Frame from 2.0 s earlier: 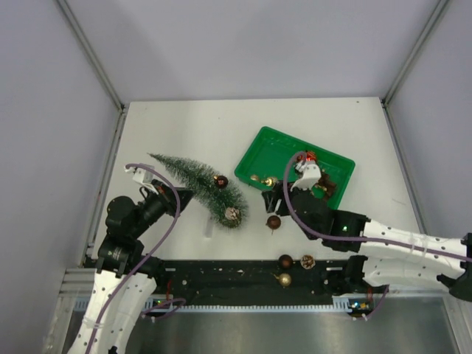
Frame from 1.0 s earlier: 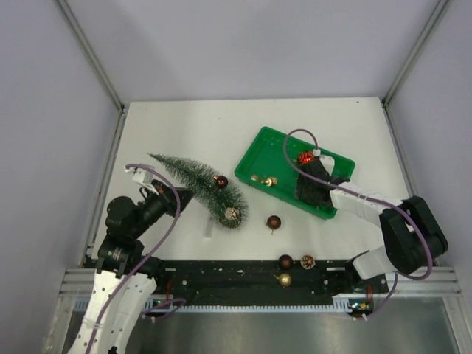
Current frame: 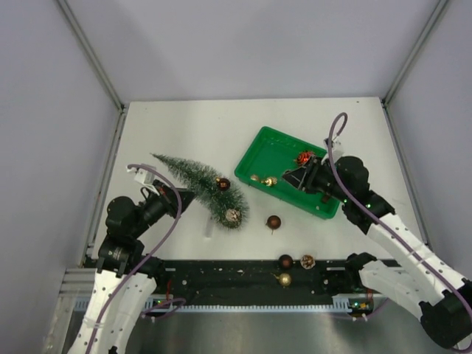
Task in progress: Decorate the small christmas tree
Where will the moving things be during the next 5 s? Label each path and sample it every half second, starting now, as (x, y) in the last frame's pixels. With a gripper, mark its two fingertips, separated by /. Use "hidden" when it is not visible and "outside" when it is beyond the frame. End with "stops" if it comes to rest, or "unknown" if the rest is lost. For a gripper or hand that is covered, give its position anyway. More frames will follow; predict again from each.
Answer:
small brown pinecone: (287, 173) (263, 190) (247, 191) (242, 191) (244, 188) (245, 184) (247, 190) (249, 196) (249, 196) (251, 207) (266, 236)
robot's right gripper: (284, 175)/(289, 176) (259, 192)/(262, 192) (240, 194)/(242, 194) (240, 199)/(243, 198) (245, 202)/(249, 201) (242, 187)/(246, 186) (241, 190)/(245, 189) (246, 202)/(250, 201) (245, 200)/(249, 198) (242, 200)/(246, 199) (239, 199)/(245, 196)

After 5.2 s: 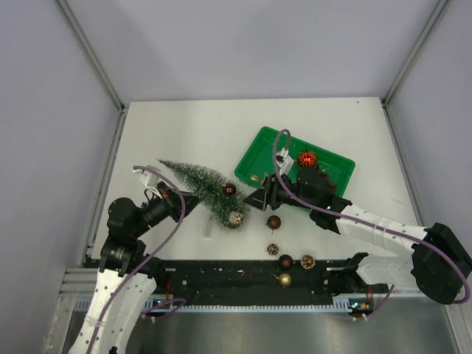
brown ribbon sprig with gold berries: (319, 181) (319, 181) (318, 180) (317, 179) (302, 152) (282, 142) (255, 164) (228, 186) (228, 191) stops
large red bauble with gold swirls: (307, 160) (306, 160) (305, 159) (305, 158) (300, 156) (296, 155) (294, 155) stops
robot's right gripper: (243, 200)/(249, 197) (282, 173)/(294, 174) (313, 183)/(330, 187) (322, 191)/(323, 191) (312, 151)/(312, 151) (282, 149)/(282, 149) (232, 187)/(232, 187) (230, 198)/(239, 196) (246, 202)/(259, 198) (221, 206)/(234, 200) (219, 210)/(231, 204)

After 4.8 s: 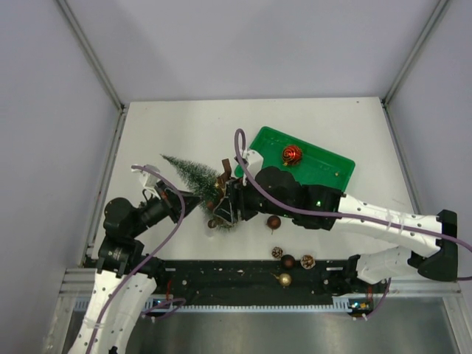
small frosted christmas tree: (206, 190) (209, 192) (215, 191) (206, 188) (205, 189) (206, 187) (206, 187) (206, 185) (208, 186) stops
brown ribbon sprig with gold berries: (225, 192) (230, 195) (235, 205) (224, 178) (222, 176) (225, 176) (225, 175) (226, 175) (230, 178) stops
large red bauble with gold swirls: (292, 154) (292, 154) (291, 154) (291, 154) (291, 155) (291, 155) (291, 150) (290, 126) (271, 106) (229, 103) (188, 101)
frosted pinecone: hidden (235, 224) hidden (235, 206) (234, 209) (235, 209) (234, 209) (233, 209) (233, 213) stops
robot's left gripper: (203, 195)/(203, 195) (205, 197)/(205, 197) (206, 197)/(208, 199) (207, 199)/(209, 201) (208, 200)/(209, 202) (209, 198)/(210, 200) (208, 195)/(211, 202) (197, 188)/(210, 203) (168, 182)/(190, 187) (182, 188)/(200, 191) (198, 186)/(206, 193)
robot's right gripper: (215, 211)/(227, 204) (237, 205)/(252, 196) (295, 153)/(321, 156) (288, 153)/(312, 156) (282, 151)/(305, 155) (284, 153)/(301, 157) (285, 149)/(302, 153) (285, 127)/(303, 131) (269, 103)/(288, 105) (226, 81)/(246, 80) (180, 99)/(199, 92)

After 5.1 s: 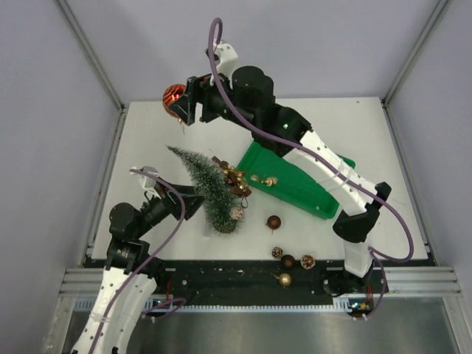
small frosted christmas tree: (210, 187) (213, 190) (215, 190) (215, 190) (215, 190) (216, 191) (217, 191) (222, 193) stops
brown ribbon sprig with gold berries: (232, 178) (233, 176) (233, 176) (233, 176) (233, 176) (234, 176) (235, 176) (244, 176) stops
large red bauble with gold swirls: (176, 100) (163, 105) (156, 124) (156, 125) (157, 125) (161, 129) (169, 132) (184, 133) (186, 131) (184, 127) (179, 124)
frosted pinecone: (237, 212) (241, 209) (242, 209) (242, 209) (242, 209) (242, 208) (242, 207) (247, 208) stops
robot's right gripper: (170, 106)/(190, 97) (156, 111)/(175, 99) (148, 134)/(166, 121) (152, 134)/(170, 121) (150, 134)/(168, 121) (155, 139)/(172, 125) (163, 140)/(180, 124) (179, 146)/(197, 130) (180, 142)/(198, 127) (179, 139)/(197, 124) (171, 133)/(190, 117)

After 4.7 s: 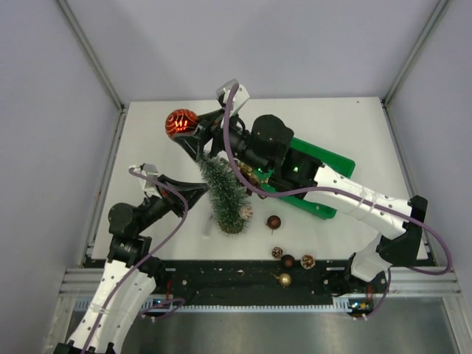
large red bauble with gold swirls: (181, 125) (177, 124) (178, 123) (176, 126) (184, 128) (194, 129) (199, 132) (204, 134) (211, 136) (197, 151) (187, 161)
frosted pinecone: (246, 212) (246, 211) (246, 211) (246, 210) (246, 212) (246, 213) (249, 208) (253, 202) stops
robot's left gripper: (207, 184)/(208, 185) (210, 186)/(210, 186) (210, 186)/(210, 186) (210, 186)/(210, 186) (208, 183)/(208, 183) (203, 177)/(217, 193) (216, 182)/(218, 184) (217, 185)/(217, 185) stops
robot's right gripper: (175, 135)/(193, 120) (170, 134)/(189, 118) (171, 134)/(189, 117) (168, 137)/(187, 121) (182, 139)/(200, 124) (186, 139)/(205, 124) (186, 142)/(204, 128) (193, 142)/(211, 128) (199, 148)/(222, 132) (211, 146)/(236, 131) (231, 147)/(259, 135)

